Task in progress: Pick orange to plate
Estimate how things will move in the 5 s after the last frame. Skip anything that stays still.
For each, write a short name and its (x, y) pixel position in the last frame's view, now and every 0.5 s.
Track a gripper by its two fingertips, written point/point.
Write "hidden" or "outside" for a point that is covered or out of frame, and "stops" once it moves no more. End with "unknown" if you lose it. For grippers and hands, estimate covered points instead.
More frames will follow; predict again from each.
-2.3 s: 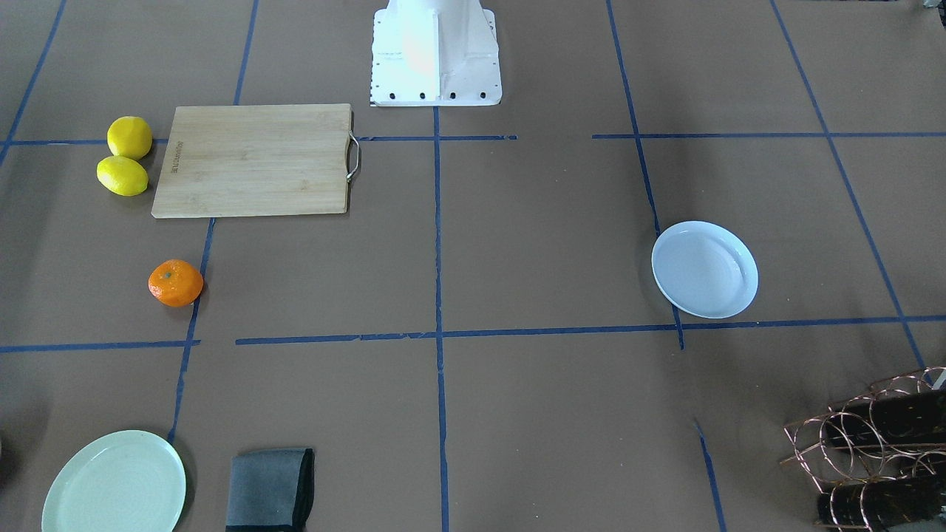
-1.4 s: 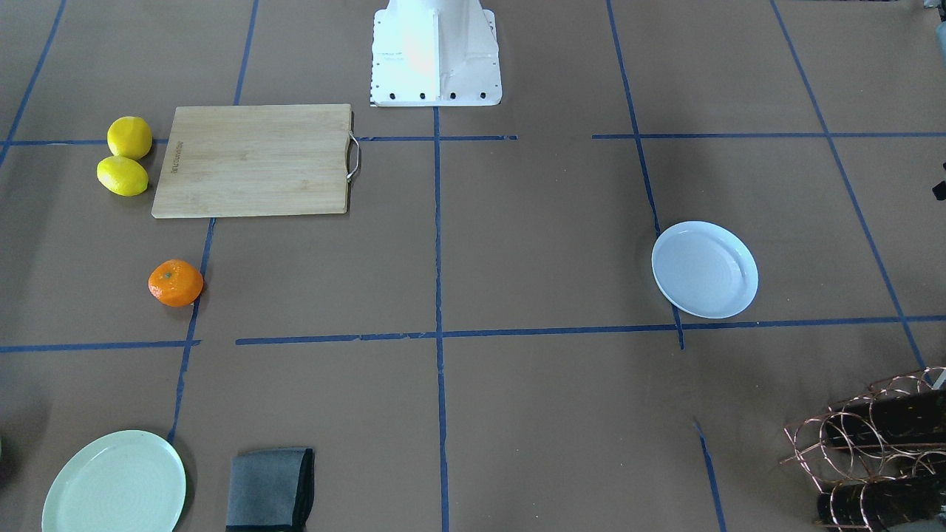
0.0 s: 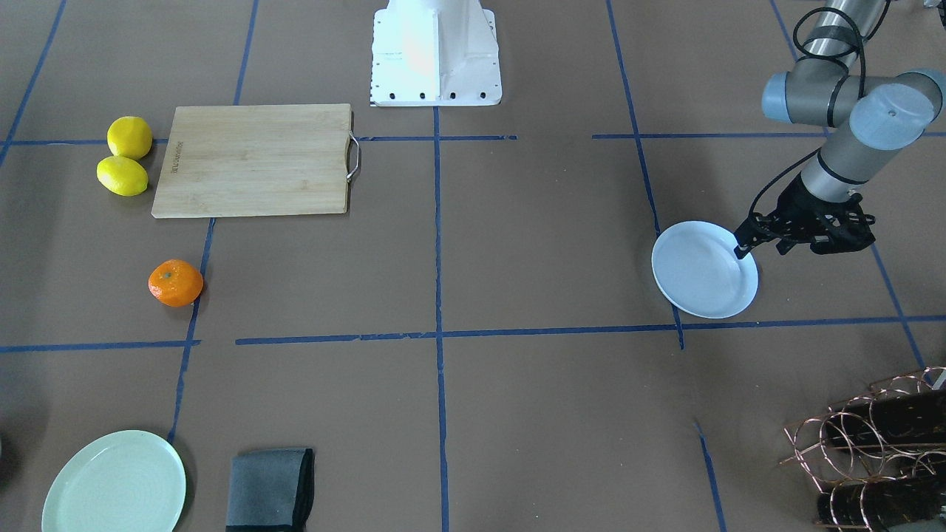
pale blue plate: (705, 269) (705, 269) (704, 269) (677, 267) (617, 263) (558, 259) (513, 257) (479, 256) (445, 256) stops
robot's left gripper: (779, 251)/(738, 254) (765, 259)/(735, 261) (758, 259)/(736, 261) (746, 258)/(745, 258) (760, 245)/(759, 245) (667, 248)/(666, 248) (528, 231)/(527, 231) (494, 232)/(493, 233) (506, 234)/(487, 239) (554, 242)/(513, 254) (619, 228)/(572, 240)
robot's right gripper: outside outside outside outside outside outside outside outside outside outside (109, 257)/(45, 262)

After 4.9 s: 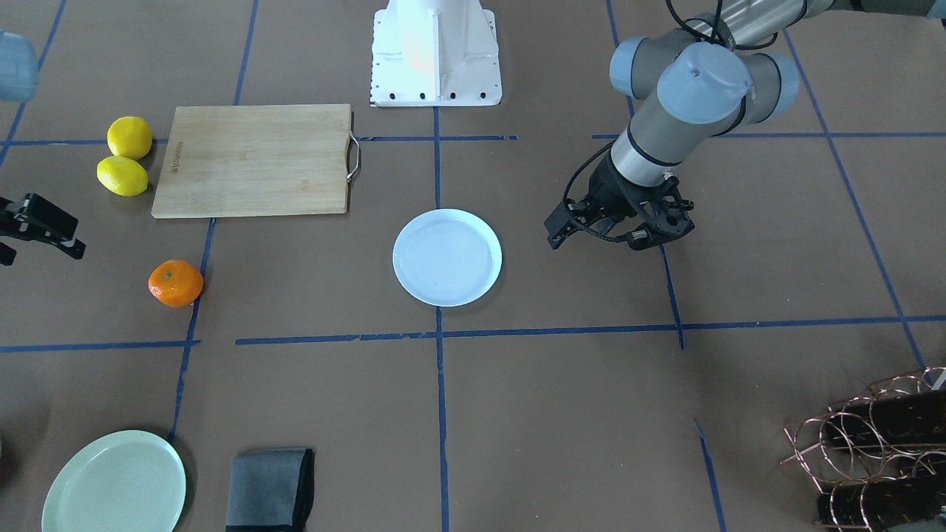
orange: (176, 282) (176, 282) (176, 282) (176, 282) (179, 277) (181, 272) (211, 267) (308, 259) (405, 251) (433, 249) (438, 250)
robot's left gripper: (597, 232)/(552, 244) (703, 229)/(649, 242) (799, 223)/(738, 235) (807, 222)/(746, 235) (807, 223)/(747, 235) (805, 224)/(745, 237) (807, 224)/(747, 236) (836, 220)/(773, 229) (897, 217)/(829, 220) (918, 214)/(849, 215) (920, 213)/(851, 215)
robot's right gripper: (75, 253)/(10, 259) (169, 260)/(108, 266) (200, 268)/(141, 274) (200, 284)/(142, 290) (202, 290)/(145, 296) (198, 287)/(152, 292) (223, 265)/(177, 272) (330, 254)/(285, 257) (428, 259)/(385, 257) (458, 258)/(417, 256) (474, 256)/(421, 253)

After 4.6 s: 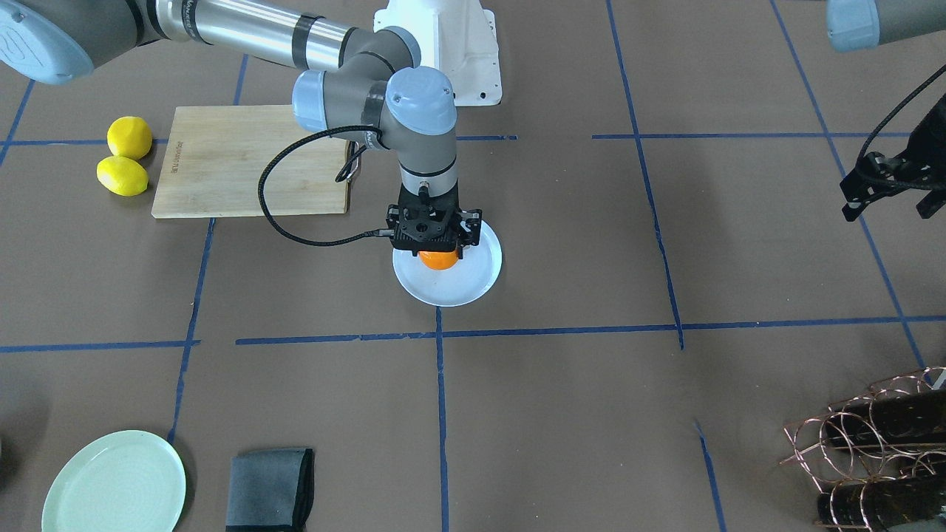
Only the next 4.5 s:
robot's left gripper: (919, 214)/(850, 215) (920, 213)/(852, 215) (945, 205)/(876, 202) outside outside outside outside stops
robot's right gripper: (460, 258)/(419, 255) (472, 258)/(419, 256) (372, 281)/(311, 282) (152, 296)/(79, 309) outside outside outside outside outside outside

